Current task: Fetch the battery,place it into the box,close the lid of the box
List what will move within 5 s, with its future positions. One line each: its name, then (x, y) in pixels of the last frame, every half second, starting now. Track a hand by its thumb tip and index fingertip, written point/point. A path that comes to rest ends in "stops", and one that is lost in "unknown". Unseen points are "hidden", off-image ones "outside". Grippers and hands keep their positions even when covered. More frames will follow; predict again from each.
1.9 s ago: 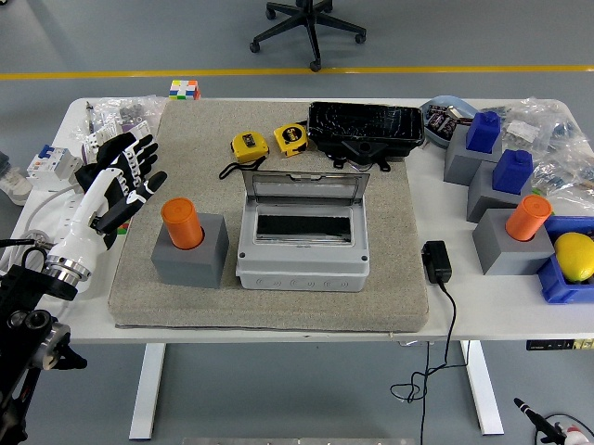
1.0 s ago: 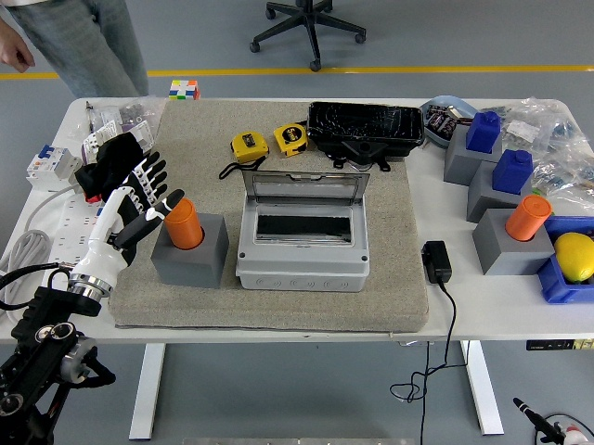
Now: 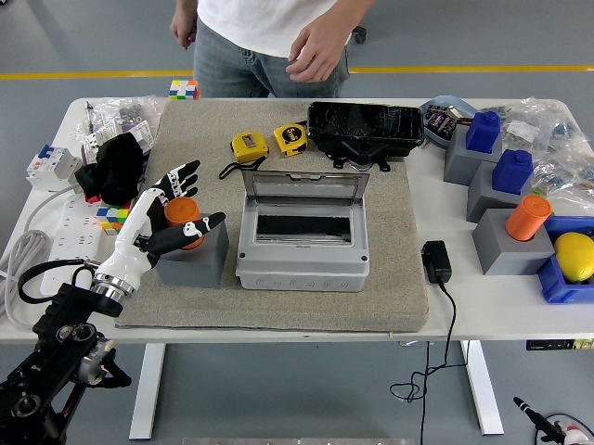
orange cylindrical battery: (186, 224) (187, 224) (186, 224) (186, 224) (186, 224) (185, 225) (181, 227) (173, 225) (167, 214) (190, 185) (279, 212)
gray block with round socket: (191, 250) (191, 250) (191, 250) (191, 250) (191, 250) (191, 251) (189, 253) (182, 254) stops
left robot hand: (223, 216)/(198, 163) (224, 219)/(202, 172) (222, 218)/(201, 173) (222, 218)/(203, 175) (225, 220)/(205, 178) (228, 227)/(208, 193) (227, 228)/(201, 215) (221, 219)/(191, 209) (215, 197)/(183, 192) (250, 181)/(215, 169) (334, 239)/(317, 195)
human hand on the left: (192, 39)/(187, 48) (238, 29)/(235, 36) (234, 41)/(230, 48) stops
human hand on the right: (291, 58)/(287, 71) (299, 162)/(294, 189) stops

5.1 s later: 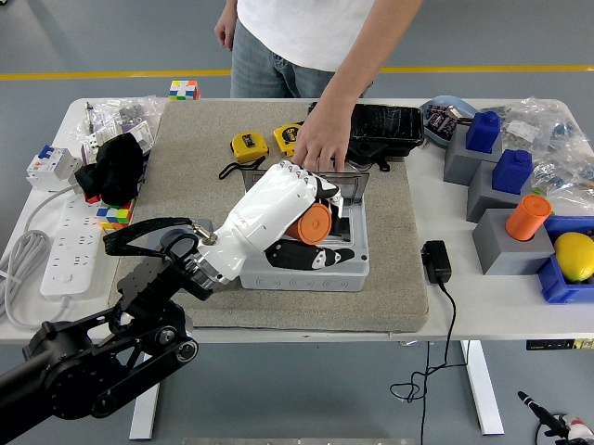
orange cylindrical battery: (300, 221) (308, 225) (306, 224) (305, 223) (308, 221) (305, 226) (304, 229) (307, 230) stops
left robot hand: (353, 254)/(340, 202) (364, 257)/(346, 208) (358, 254)/(344, 207) (356, 252)/(342, 207) (360, 250)/(344, 205) (364, 255)/(342, 209) (364, 259)/(342, 212) (356, 266)/(346, 213) (353, 268)/(347, 214) (353, 267)/(344, 210) (364, 263)/(348, 197)

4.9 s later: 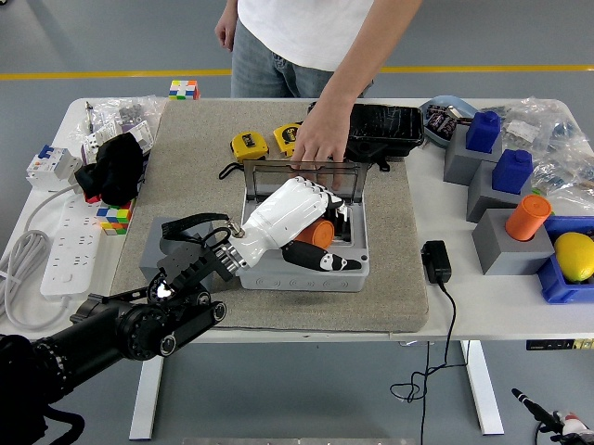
orange cylindrical battery: (308, 232) (317, 234) (323, 235) stops
tinted transparent box lid: (305, 182) (305, 182) (305, 182) (305, 182) (305, 183) (304, 187) (303, 202) (303, 203) (303, 219) (303, 229) (303, 229)
left robot hand: (360, 265)/(343, 203) (377, 253)/(368, 171) (393, 235)/(385, 140) (352, 178)/(335, 110) (306, 174)/(283, 137) (303, 198)/(280, 167) (291, 244)/(274, 197) (301, 243)/(287, 195) (295, 265)/(284, 212) (288, 272)/(281, 217) (279, 214)/(271, 163)
right robot hand: (513, 390)/(556, 443) (513, 390)/(556, 443) (513, 391)/(556, 443) (514, 392)/(556, 443) (516, 392)/(558, 443) (517, 389)/(560, 443) (522, 388)/(564, 440) (523, 385)/(564, 439) (526, 384)/(568, 437) (528, 383)/(569, 436) (524, 385)/(565, 438)
human hand on the left: (231, 44)/(227, 49) (231, 44)/(227, 49) (230, 44)/(226, 49) (230, 44)/(226, 49) (230, 44)/(226, 49) (230, 44)/(226, 49) (229, 44)/(226, 49) (226, 40)/(223, 45) (228, 40)/(224, 45) (218, 37)/(214, 42) (161, 21)/(158, 25)
human hand on the right: (297, 161)/(293, 189) (297, 161)/(293, 189) (297, 161)/(293, 189) (297, 161)/(293, 189) (297, 161)/(293, 189) (297, 161)/(293, 189) (291, 161)/(287, 192) (284, 154)/(283, 194) (286, 159)/(283, 197) (287, 162)/(283, 199) (267, 143)/(278, 166)

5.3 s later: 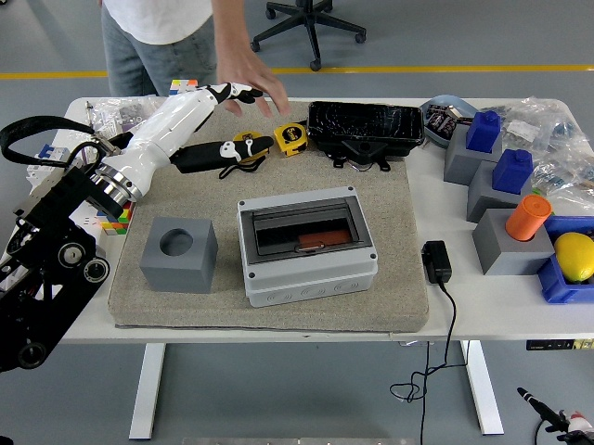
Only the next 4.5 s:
left robot hand: (272, 141)/(262, 94) (158, 53)/(171, 27) (46, 47)/(86, 35) (40, 78)/(69, 66) (45, 91)/(71, 77) (52, 87)/(78, 71) (62, 88)/(86, 72) (74, 95)/(96, 79) (88, 100)/(110, 87) (93, 98)/(114, 85)
right robot hand: (519, 389)/(561, 442) (519, 391)/(561, 443) (518, 393)/(559, 443) (515, 396)/(558, 443) (523, 400)/(561, 443) (541, 391)/(580, 440) (541, 387)/(581, 439) (529, 390)/(568, 441) (527, 394)/(568, 443) (530, 402)/(565, 443)

